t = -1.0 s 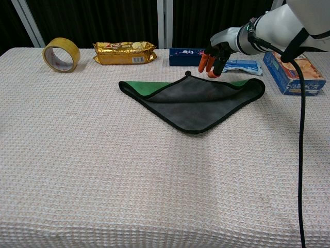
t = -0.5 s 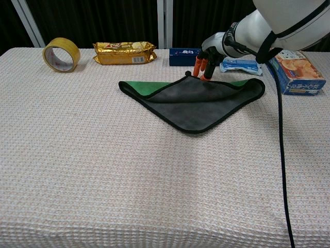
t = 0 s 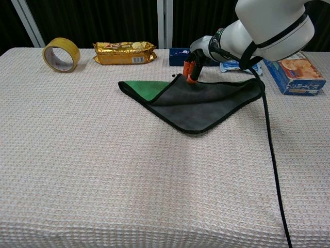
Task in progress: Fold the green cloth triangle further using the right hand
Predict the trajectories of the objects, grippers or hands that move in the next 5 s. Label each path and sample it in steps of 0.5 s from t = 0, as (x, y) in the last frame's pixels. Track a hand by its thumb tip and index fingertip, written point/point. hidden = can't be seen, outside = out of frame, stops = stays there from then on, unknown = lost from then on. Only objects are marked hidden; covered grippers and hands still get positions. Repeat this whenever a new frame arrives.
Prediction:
green and grey cloth: (191, 101) (191, 101) (192, 101) (192, 101) (192, 101) (197, 99) (186, 98) (173, 100) (168, 101) stops
right robot hand: (188, 81)/(185, 77) (180, 93)/(175, 86) (233, 88)/(210, 56) (271, 87)/(249, 56) (255, 96)/(247, 80) (258, 82)/(252, 71) (199, 63)/(192, 53) (155, 75)/(148, 67) (131, 83)/(114, 53) (147, 70)/(126, 45) (146, 86)/(126, 64)

